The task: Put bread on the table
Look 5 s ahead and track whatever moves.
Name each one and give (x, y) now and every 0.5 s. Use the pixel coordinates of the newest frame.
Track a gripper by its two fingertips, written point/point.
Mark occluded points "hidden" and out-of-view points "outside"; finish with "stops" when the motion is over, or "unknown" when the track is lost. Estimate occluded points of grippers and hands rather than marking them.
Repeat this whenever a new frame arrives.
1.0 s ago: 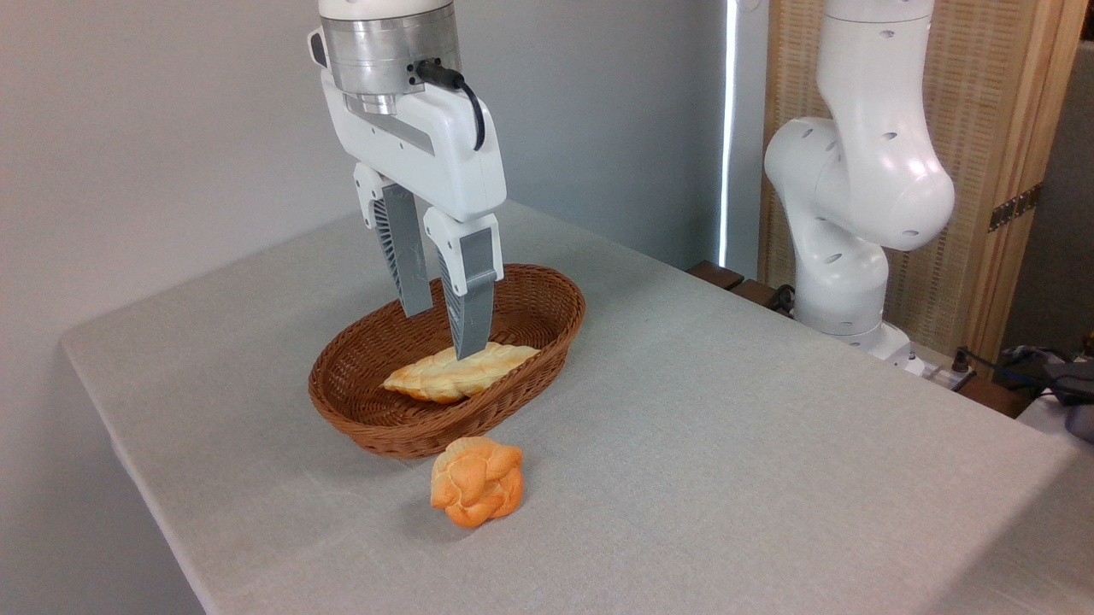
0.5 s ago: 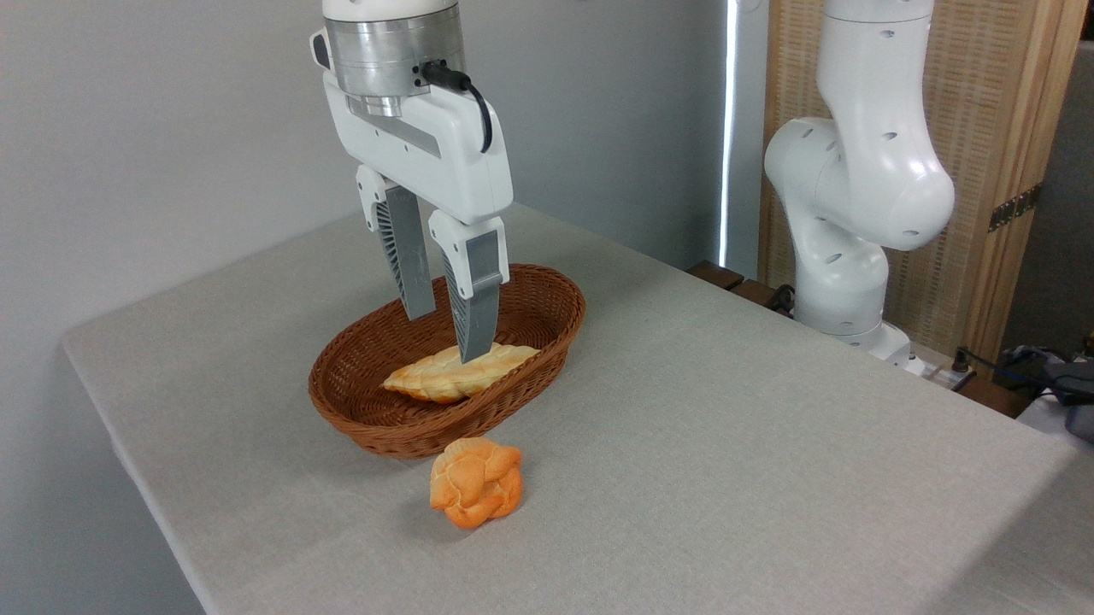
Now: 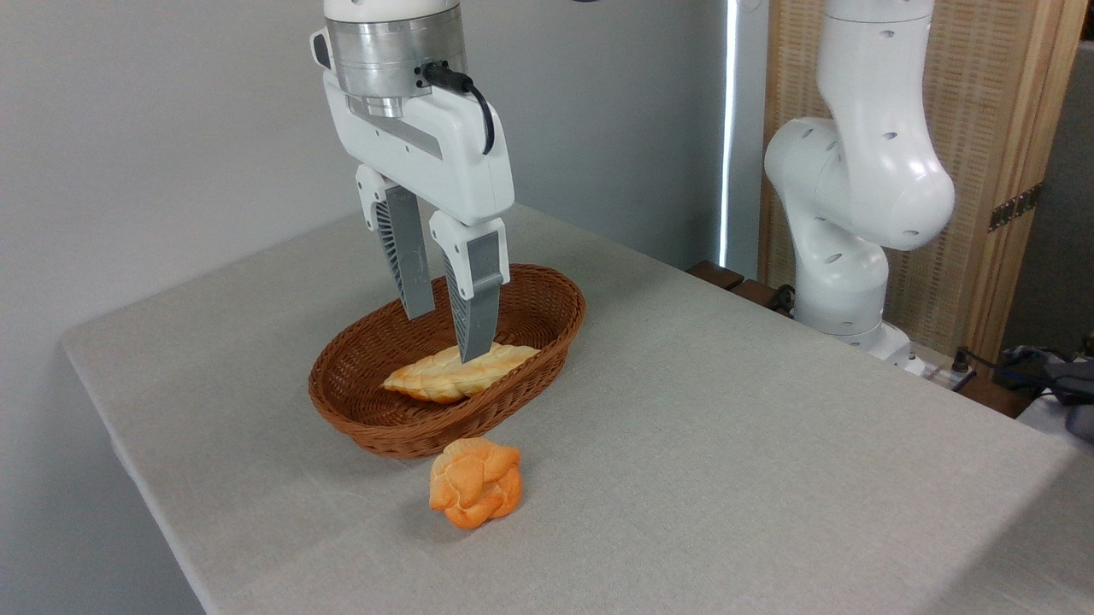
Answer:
long pale yellow bread: (458, 372) (458, 372) (458, 372) (458, 372) (458, 373) (458, 374) (456, 374) (456, 374) (453, 372) (450, 338) (484, 292)
robot gripper: (421, 316)/(475, 359) (421, 316)/(475, 359) (432, 309)/(484, 352) (436, 302)/(479, 340) (452, 324)/(486, 360) (455, 354)/(484, 395) (448, 366)/(475, 405) (448, 369)/(468, 401) (448, 371)/(463, 398) (439, 340)/(455, 366) (470, 299)/(494, 323)

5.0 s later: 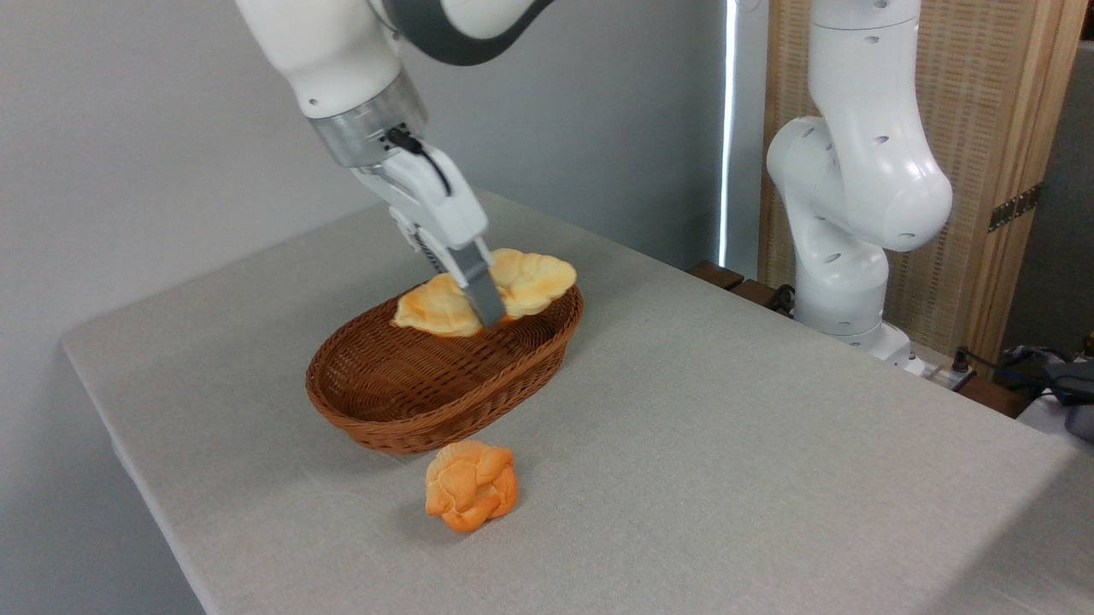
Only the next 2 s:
long pale yellow bread: (484, 292) (524, 329) (557, 371) (563, 423) (564, 427)
robot gripper: (470, 299)/(494, 323) (496, 319)/(542, 349) (516, 336)/(579, 371) (504, 332)/(565, 363) (453, 301)/(516, 331)

